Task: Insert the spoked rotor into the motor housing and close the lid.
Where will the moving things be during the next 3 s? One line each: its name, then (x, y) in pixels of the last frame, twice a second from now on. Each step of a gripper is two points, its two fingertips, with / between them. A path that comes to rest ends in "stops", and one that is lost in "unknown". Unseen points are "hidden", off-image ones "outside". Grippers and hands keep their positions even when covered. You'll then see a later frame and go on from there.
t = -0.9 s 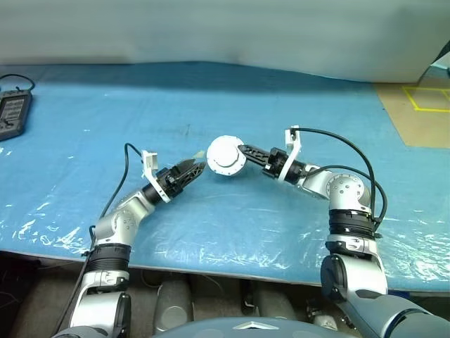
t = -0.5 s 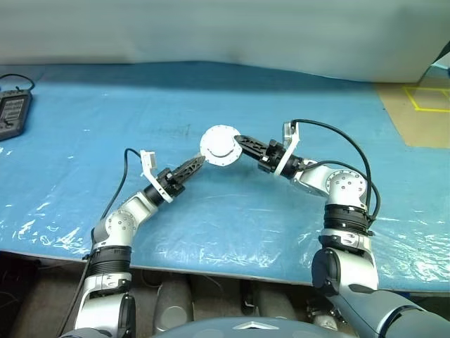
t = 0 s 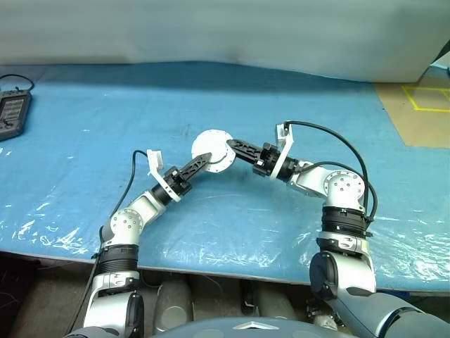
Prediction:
round silver motor housing: (213, 151) (209, 158) (188, 147) (168, 135) (148, 133) (146, 134) (141, 136)
left gripper: (212, 153)/(207, 163) (212, 145)/(208, 158) (189, 134)/(187, 146) (166, 123)/(167, 134) (148, 119)/(144, 131) (113, 96)/(89, 106) (199, 158)/(184, 142)
right gripper: (226, 142)/(228, 151) (221, 148)/(223, 156) (228, 150)/(231, 157) (235, 153)/(238, 158) (233, 161)/(238, 164) (238, 154)/(249, 152) (259, 155)/(271, 145)

